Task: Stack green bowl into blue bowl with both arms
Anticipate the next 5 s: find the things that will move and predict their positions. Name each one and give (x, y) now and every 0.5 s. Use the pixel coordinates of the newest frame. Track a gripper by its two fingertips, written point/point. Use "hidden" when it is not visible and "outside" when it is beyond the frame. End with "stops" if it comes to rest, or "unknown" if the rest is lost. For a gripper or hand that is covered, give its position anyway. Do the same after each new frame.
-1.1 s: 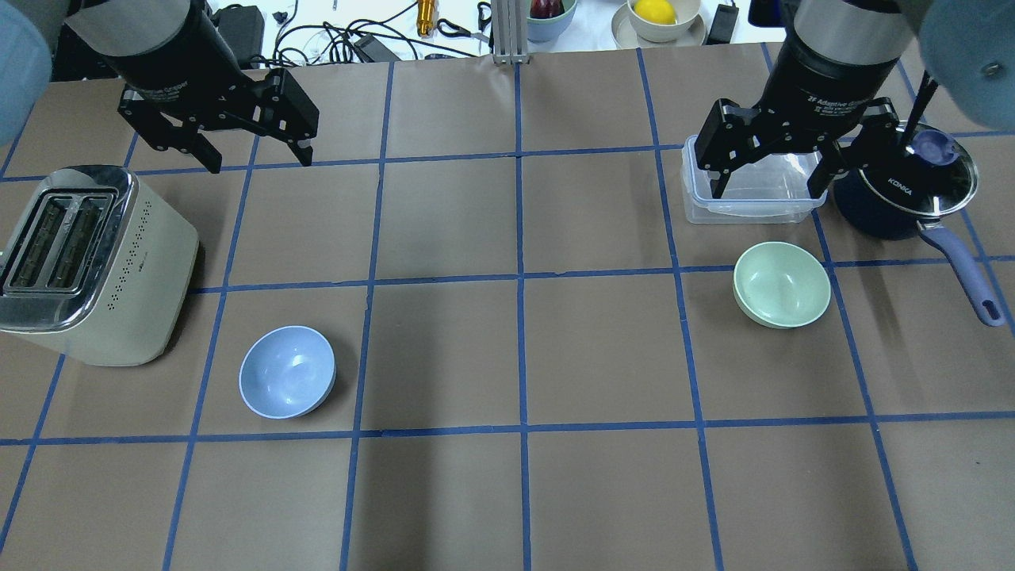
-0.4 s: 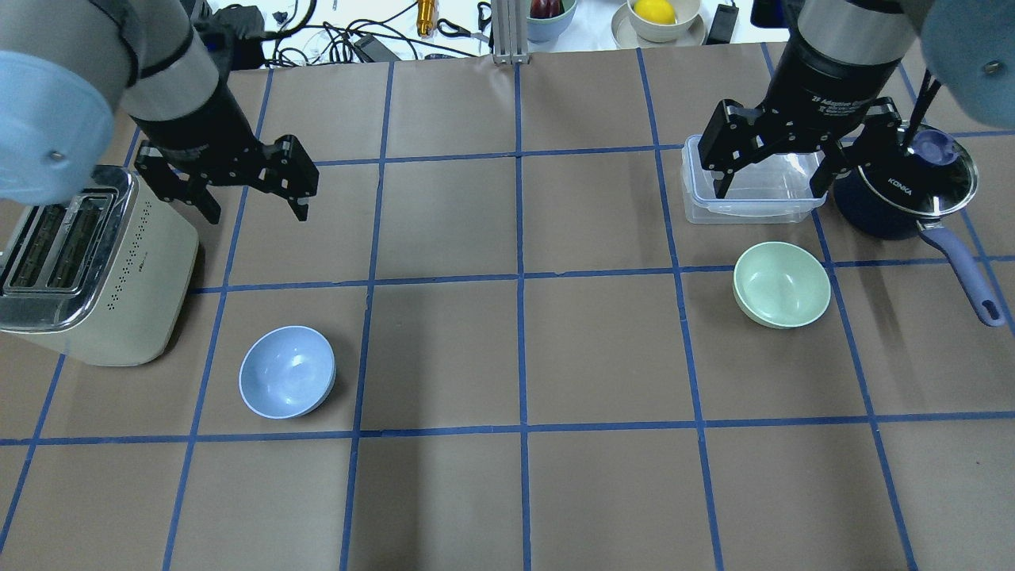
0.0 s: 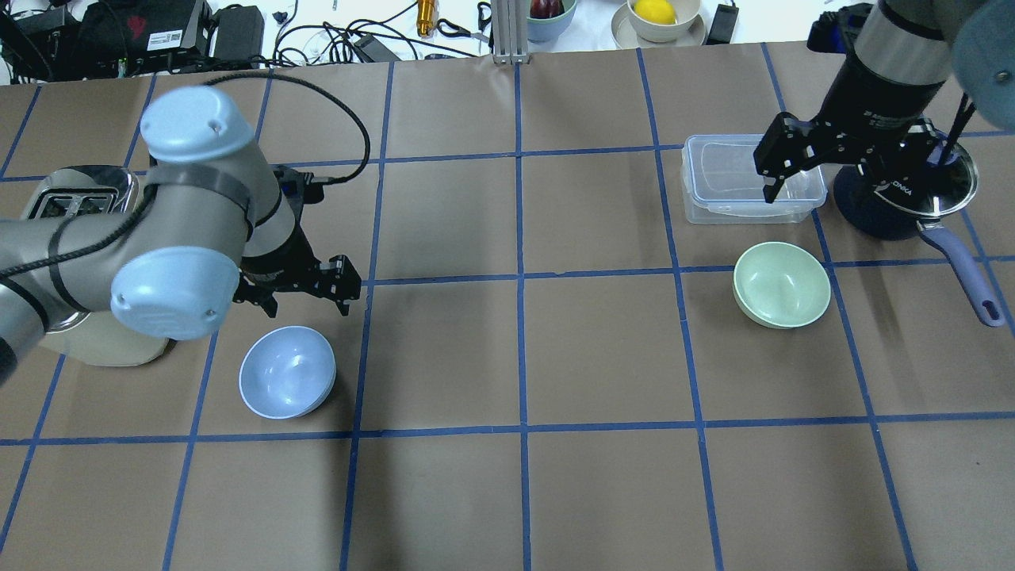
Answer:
blue bowl: (287, 373) (287, 373) (290, 368) (298, 353) (371, 289) (482, 250) (505, 240) stops
green bowl: (782, 285) (782, 285) (782, 285) (782, 285) (780, 285) (811, 235) (784, 205) (704, 188) (590, 195) (514, 220) (504, 231)
robot's left gripper: (277, 309)/(343, 307) (297, 368)/(358, 366) (315, 375)/(353, 374) (348, 342)/(351, 342) (448, 261)/(451, 260) (532, 230)/(536, 229) (528, 218)/(558, 210) (424, 163)/(483, 152) (305, 147)/(370, 145) (266, 161)/(338, 162) (261, 176)/(334, 177)
robot's right gripper: (769, 197)/(849, 202) (812, 238)/(879, 244) (794, 267)/(853, 274) (796, 289)/(830, 293) (820, 291)/(824, 292) (851, 245)/(855, 246) (842, 218)/(846, 219) (735, 195)/(739, 195) (591, 215)/(594, 215) (548, 237)/(551, 238) (537, 231)/(551, 233)

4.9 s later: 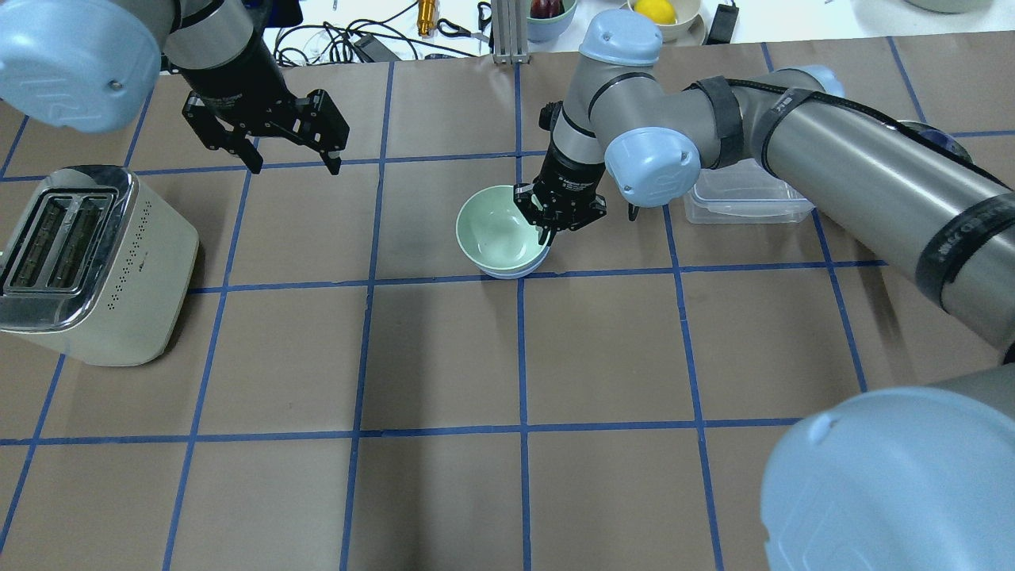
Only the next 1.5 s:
robot's left gripper: (261, 174)/(334, 175) (264, 171)/(335, 172) (245, 163)/(322, 166) (244, 159)/(321, 159)
robot's right gripper: (541, 238)/(547, 238) (541, 207)/(583, 213) (645, 190)/(716, 195) (702, 199)/(787, 204)

